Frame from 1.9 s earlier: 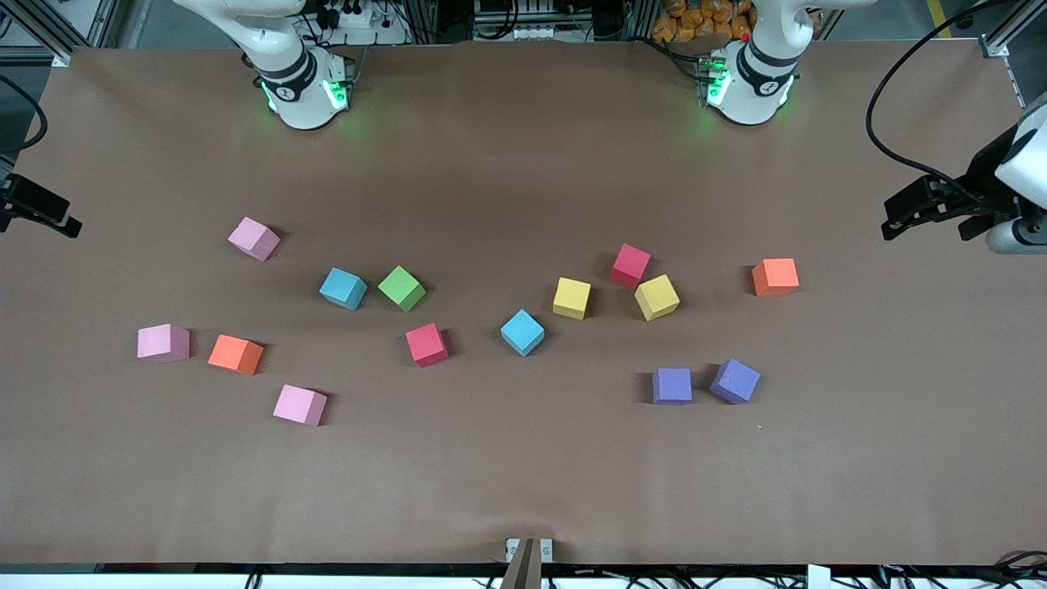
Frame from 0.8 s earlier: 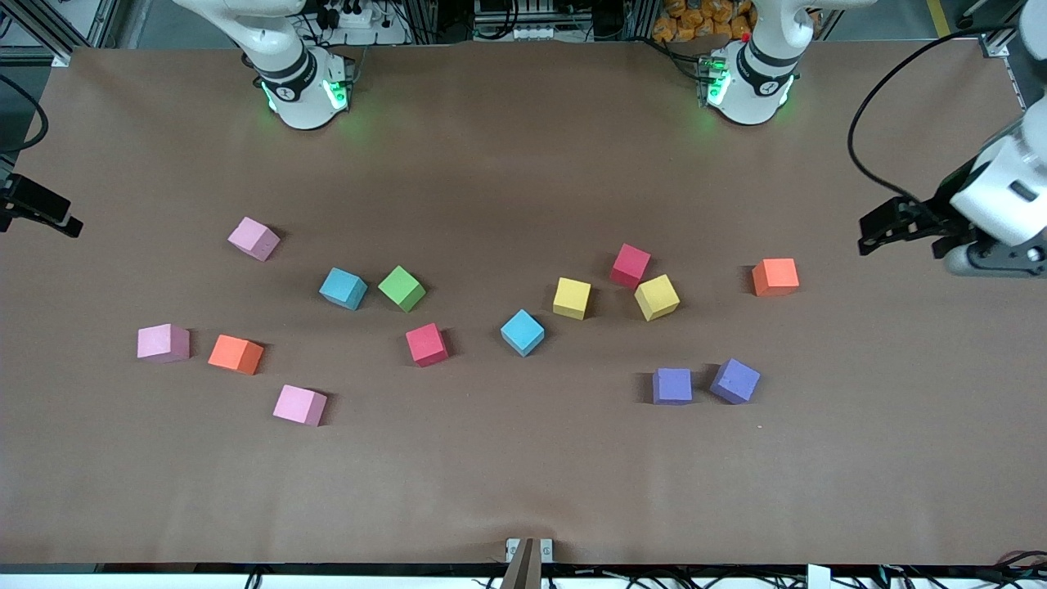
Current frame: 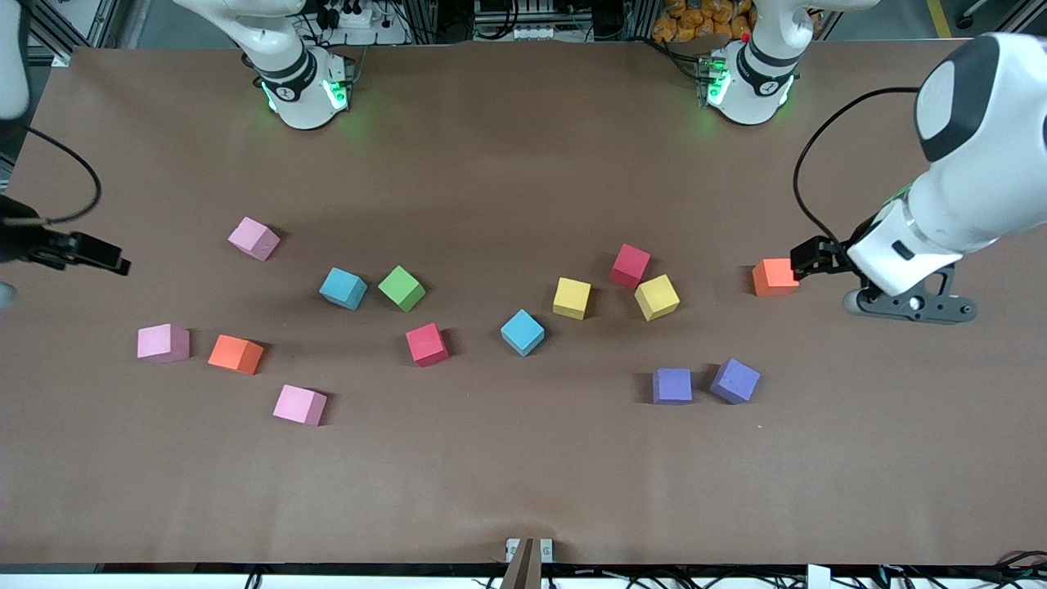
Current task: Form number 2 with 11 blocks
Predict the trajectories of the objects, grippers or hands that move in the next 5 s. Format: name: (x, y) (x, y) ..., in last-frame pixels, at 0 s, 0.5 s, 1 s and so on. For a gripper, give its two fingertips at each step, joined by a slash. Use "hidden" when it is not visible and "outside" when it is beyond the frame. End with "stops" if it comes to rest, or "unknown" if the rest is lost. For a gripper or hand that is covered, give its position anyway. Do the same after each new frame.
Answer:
orange cube: (236, 355) (236, 355) (236, 355) (236, 355) (236, 355) (236, 355) (236, 355) (236, 356) (238, 357) (231, 355) (240, 330)
robot's left gripper: (797, 276)/(860, 282) (769, 291)/(827, 293) (722, 289)/(775, 286) (716, 289)/(765, 279) (715, 283)/(759, 267) (683, 289)/(723, 267) (658, 300)/(694, 276) (649, 310)/(682, 285) (643, 312)/(676, 288) (640, 313)/(673, 289) (633, 308)/(665, 286)
robot's right gripper: (68, 264)/(126, 269) (134, 317)/(182, 322) (166, 348)/(209, 358) (187, 347)/(226, 362) (196, 345)/(234, 360) (206, 349)/(243, 364) (219, 353)/(254, 366) (224, 350)/(258, 362) (229, 351)/(256, 361) (225, 354)/(249, 362) (216, 325)/(243, 332)

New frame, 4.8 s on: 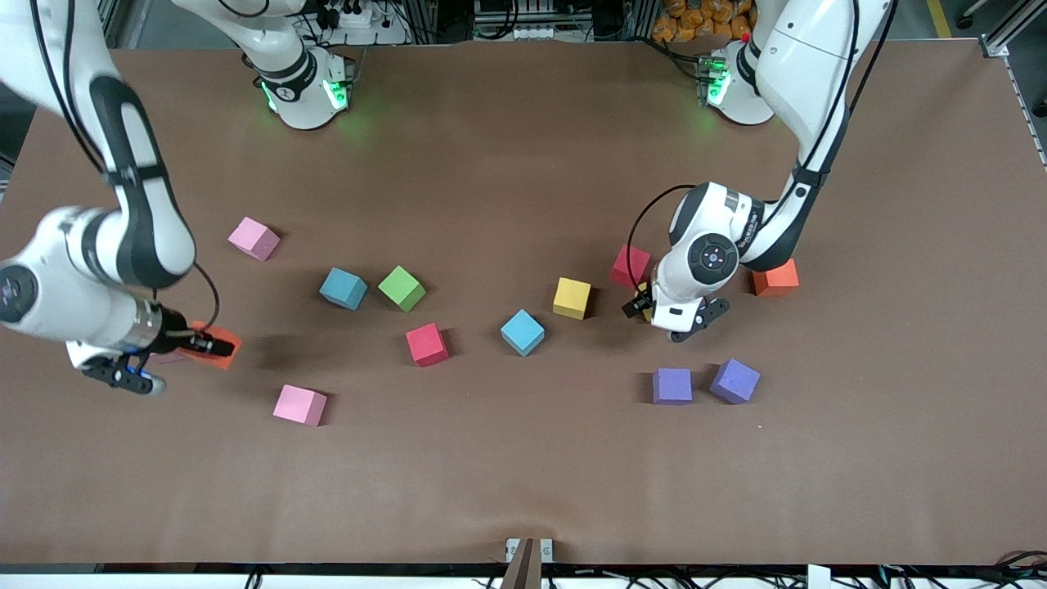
orange cube: (211, 347) (302, 293) (390, 240) (431, 206) (457, 178) (484, 161) stops
yellow cube: (658, 301) (658, 303) (664, 307) (650, 279) (630, 242) (600, 212) (585, 201) (575, 198) stops
robot's left gripper: (634, 309)/(667, 286) (638, 305)/(660, 290) (647, 312)/(666, 294) (669, 298)/(683, 273) (639, 261)/(645, 232) (593, 230)/(594, 201) (579, 217)/(581, 190) (570, 214)/(571, 187) stops
robot's right gripper: (203, 341)/(230, 350) (294, 285)/(324, 285) (382, 236)/(411, 230) (430, 189)/(457, 187) (449, 170)/(475, 166) (470, 157)/(495, 154) stops

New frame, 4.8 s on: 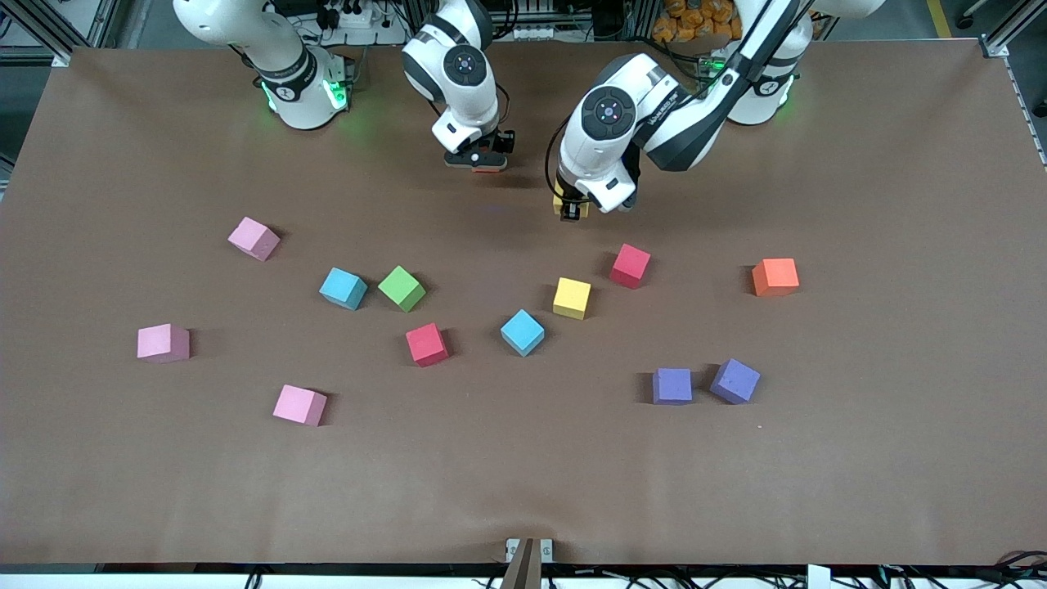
yellow cube: (571, 196) (569, 196) (566, 193) (563, 191) (555, 182) (546, 171) (536, 166) (529, 163) (524, 160) stops
robot's left gripper: (565, 212)/(567, 185) (565, 212)/(567, 185) (562, 209)/(565, 183) (558, 206)/(560, 180) (554, 196)/(556, 171) (540, 185)/(541, 160) (534, 179)/(533, 155) (523, 176)/(524, 152) (519, 174)/(520, 150) stops
robot's right gripper: (472, 154)/(498, 155) (466, 153)/(502, 155) (469, 152)/(507, 153) (464, 149)/(503, 150) (448, 142)/(488, 142) (401, 170)/(444, 173) (334, 243)/(375, 254) (296, 279)/(331, 298) (304, 280)/(340, 299) (310, 278)/(345, 297) (322, 278)/(357, 294)

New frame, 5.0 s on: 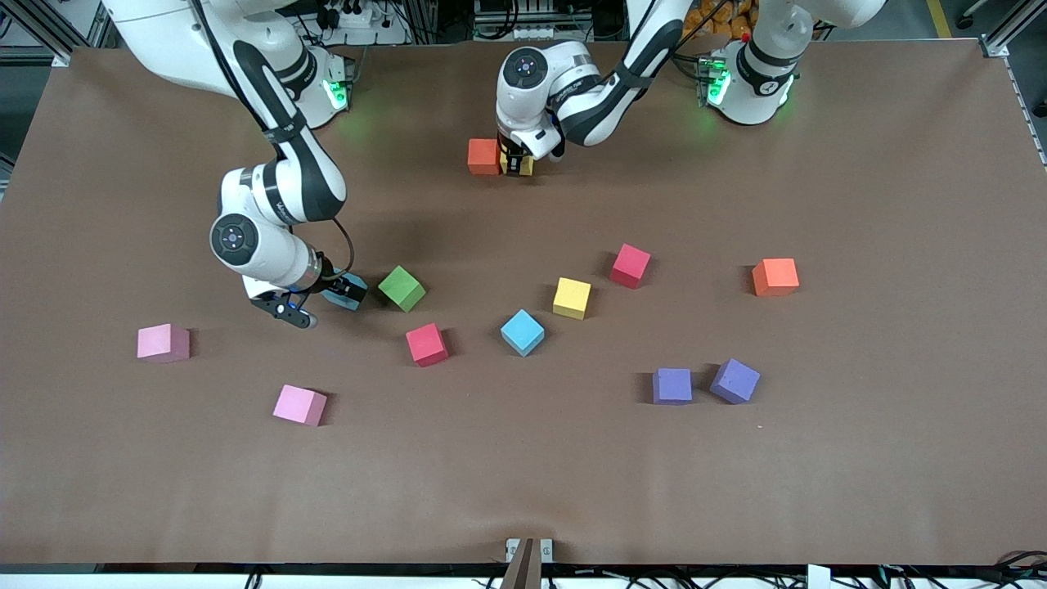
light blue cube: (344, 290) (344, 290) (344, 290) (342, 290) (340, 291) (338, 290) (337, 284) (336, 277) (334, 275) (369, 244) (412, 206)
robot's left gripper: (512, 170)/(513, 148) (510, 170)/(512, 148) (509, 171)/(510, 148) (508, 171)/(509, 148) (508, 172)/(509, 150) (506, 179)/(510, 144) (506, 178)/(510, 142) (507, 173)/(513, 137) (520, 190)/(524, 151) (547, 245)/(552, 203) (565, 302)/(570, 260)
robot's right gripper: (322, 277)/(358, 294) (325, 278)/(360, 293) (331, 280)/(359, 292) (334, 282)/(357, 292) (333, 285)/(356, 294) (329, 282)/(353, 290) (329, 276)/(354, 283) (327, 270)/(353, 276) (324, 269)/(351, 273) (347, 260)/(375, 251) (399, 214)/(423, 197)

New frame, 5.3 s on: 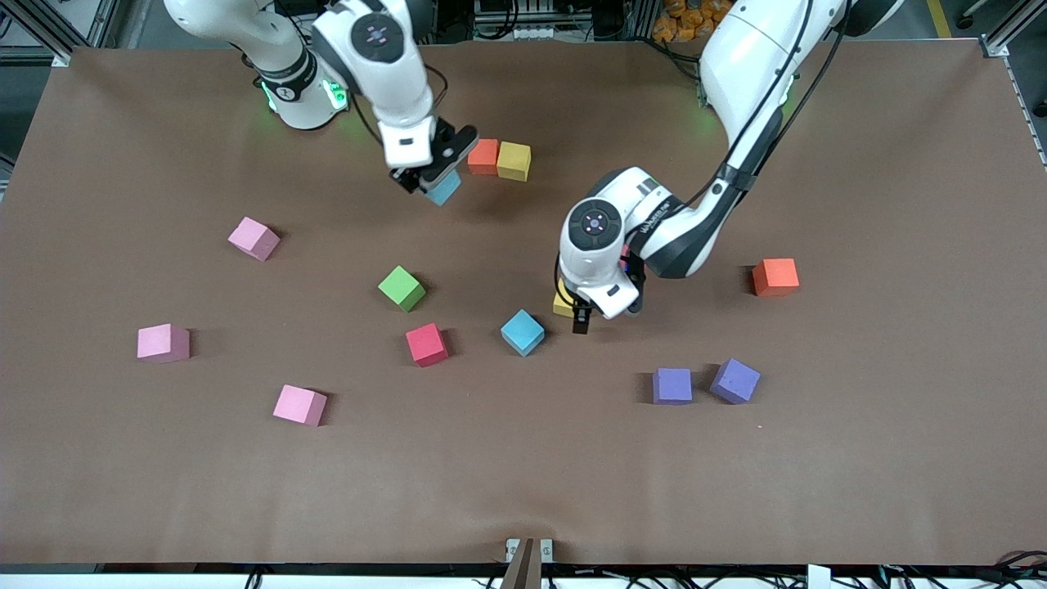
light blue cube: (438, 183) (431, 166) (444, 158) (447, 156) (448, 154) (450, 152) (415, 169) (378, 186) (343, 210) (315, 269) (300, 300)
yellow cube: (571, 298) (571, 298) (571, 298) (571, 295) (572, 291) (573, 288) (566, 253) (559, 216) (552, 184) (546, 173) (542, 167)
robot's left gripper: (580, 323)/(583, 281) (582, 324)/(587, 283) (577, 320)/(584, 279) (573, 309)/(581, 269) (572, 306)/(580, 271) (573, 301)/(578, 278) (564, 269)/(568, 246) (561, 227)/(562, 205) (555, 191)/(556, 169) (549, 178)/(550, 156) (545, 177)/(547, 155)
robot's right gripper: (423, 189)/(443, 169) (415, 173)/(429, 153) (434, 166)/(443, 146) (441, 169)/(449, 149) (441, 169)/(448, 149) (441, 163)/(448, 143) (435, 161)/(444, 141) (381, 171)/(400, 151) (328, 217)/(356, 200) (300, 280)/(331, 268) (285, 298)/(317, 294)

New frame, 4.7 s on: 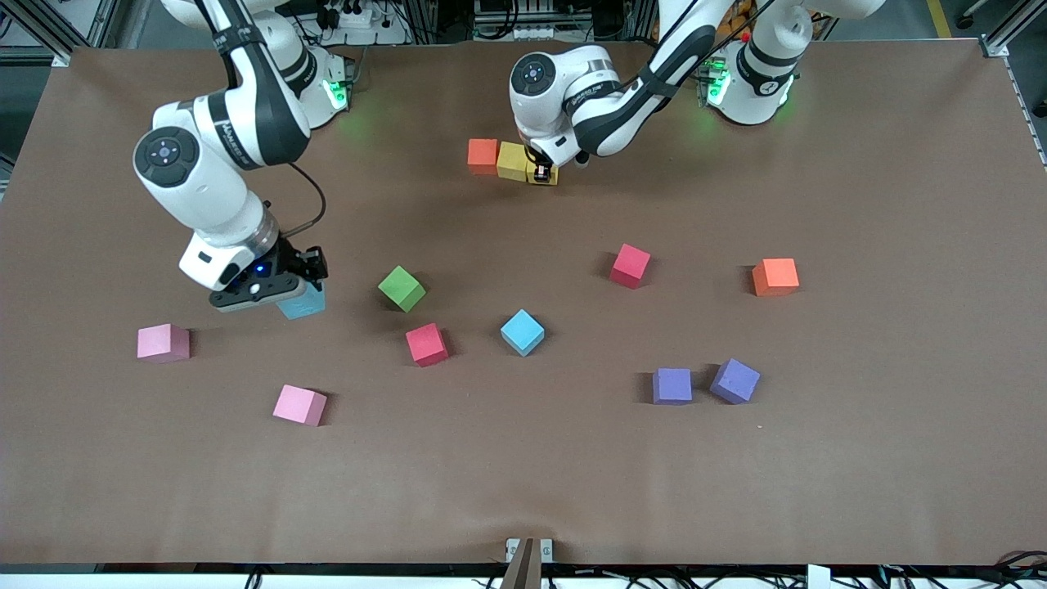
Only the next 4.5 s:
light blue cube: (301, 298) (299, 300) (297, 297) (303, 293) (306, 291) (310, 290) (314, 289) (320, 287) stops
robot's left gripper: (546, 177)/(548, 155) (545, 177)/(547, 155) (544, 176)/(546, 155) (538, 177)/(540, 155) (537, 177)/(539, 155) (536, 179)/(539, 151) (535, 182)/(539, 145) (537, 185)/(543, 147) (535, 228)/(551, 190) (539, 282)/(564, 247)
robot's right gripper: (285, 295)/(318, 287) (286, 297)/(318, 295) (284, 289)/(316, 291) (294, 283)/(325, 287) (298, 281)/(329, 285) (301, 281)/(332, 284) (301, 281)/(332, 284) (302, 281)/(333, 285) (314, 277)/(345, 281) (316, 275)/(346, 280)

